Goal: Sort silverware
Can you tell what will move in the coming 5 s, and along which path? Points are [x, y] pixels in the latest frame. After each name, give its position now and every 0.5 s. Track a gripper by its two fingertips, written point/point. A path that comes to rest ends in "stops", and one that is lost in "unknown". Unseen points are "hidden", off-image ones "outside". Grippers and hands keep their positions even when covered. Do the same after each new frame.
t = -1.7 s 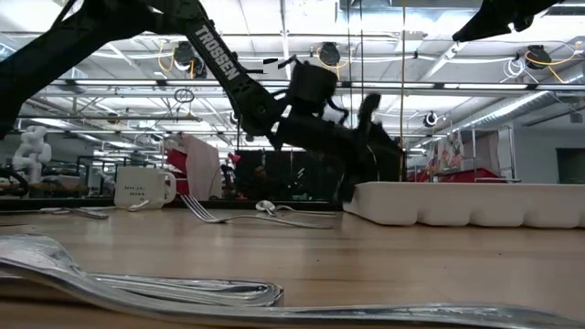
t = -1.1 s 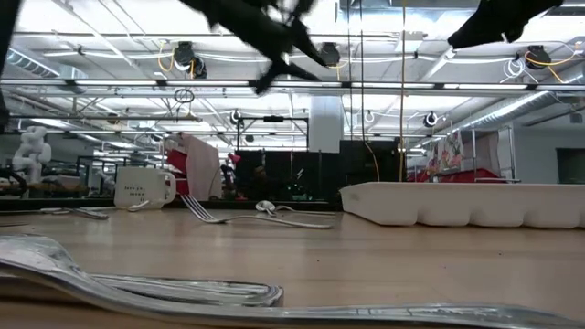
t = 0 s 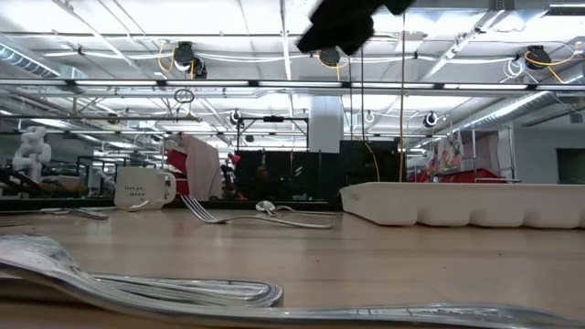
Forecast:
silver fork: [247, 304] [247, 304] [247, 304] [247, 304] [248, 305] [233, 280] [261, 243] [307, 104] hidden hidden hidden
robot's left gripper: outside outside [89, 3]/outside [90, 4]/outside [86, 2]/outside [87, 2]/outside [96, 2]/outside outside outside outside outside
robot's right gripper: [316, 18]/[304, 42] [234, 53]/[233, 81] [125, 72]/[152, 101] [57, 94]/[110, 121] [75, 316]/[128, 267] [211, 311]/[212, 308] [272, 276]/[272, 276] [276, 97]/[276, 97] outside outside outside

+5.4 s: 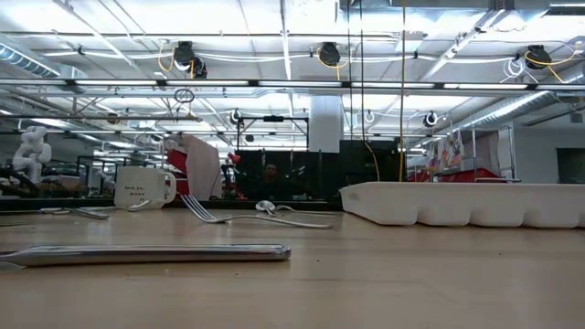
silver fork: hidden hidden hidden hidden hidden hidden hidden [437, 90] [435, 138] [428, 160] [424, 178]
robot's left gripper: outside outside outside outside outside outside outside outside outside [309, 1]/outside [306, 8]/outside
robot's right gripper: outside outside outside outside outside outside outside [416, 77]/[416, 77] [416, 140]/[416, 140] [406, 166]/[406, 166] [405, 185]/[405, 185]

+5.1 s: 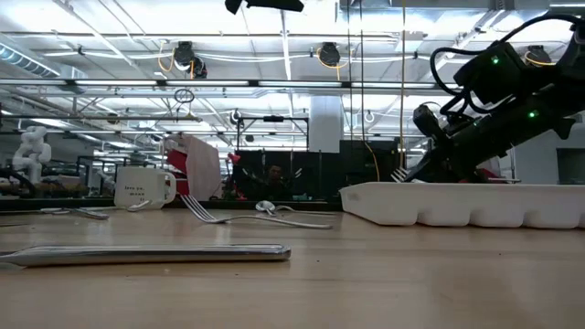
silver fork: [423, 181] [415, 189] [409, 191] hidden hidden hidden hidden hidden hidden hidden hidden
robot's left gripper: [306, 8]/outside [306, 8]/outside [306, 8]/outside [306, 8]/outside [305, 9]/outside [288, 50]/[305, 37] [260, 147]/[280, 140] [255, 182]/[273, 176] [256, 195]/[271, 189] [260, 213]/[273, 206] [278, 208]/[278, 208]
robot's right gripper: [405, 187]/[405, 187] [398, 193]/[398, 194] [395, 193]/[395, 193] [390, 187]/[397, 194] [381, 162]/[388, 171] [390, 122]/[395, 125] [410, 49]/[413, 51] [428, 28]/[431, 31] [429, 19]/[433, 22] [424, 15]/[429, 18] [424, 15]/[429, 18]

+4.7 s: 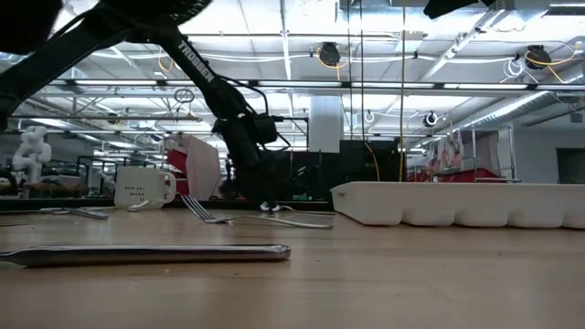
silver spoon: [269, 208] [263, 207] [295, 132] [326, 58] [377, 76] [423, 99] [449, 133] [454, 146] [464, 165] [468, 182] hidden
robot's left gripper: [267, 210]/[274, 207] [275, 201]/[276, 200] [285, 131]/[286, 131] [322, 65]/[322, 65] [378, 75]/[378, 75] [420, 100]/[420, 100] [422, 124]/[422, 124] [435, 133]/[436, 132] [455, 156]/[455, 156] [458, 176]/[459, 176] [452, 188]/[464, 181]
robot's right gripper: [424, 14]/[429, 18] [425, 15]/[429, 18] [428, 11]/[433, 15] outside outside outside stops

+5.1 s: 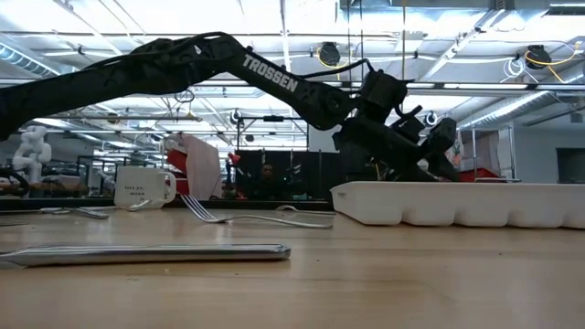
robot's left gripper: [450, 188]/[465, 180] [440, 141]/[454, 128] [367, 8]/outside outside outside outside outside outside outside outside outside
robot's right gripper: outside outside [519, 8]/[498, 29] outside/[539, 100] outside outside outside outside outside outside outside

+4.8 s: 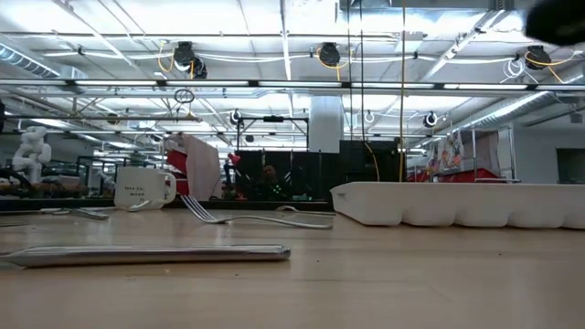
silver fork: hidden [499, 108] [478, 142] [460, 173] [455, 185] hidden hidden hidden hidden hidden hidden
robot's left gripper: outside outside outside outside outside outside outside [192, 2]/outside [4, 127]/[43, 126] outside outside
robot's right gripper: outside [501, 104]/[501, 104] [450, 128]/[450, 128] [464, 174]/[464, 174] [461, 183]/[461, 183] [460, 189]/[457, 189] [443, 179]/[421, 174] [379, 61]/[372, 58] outside outside outside

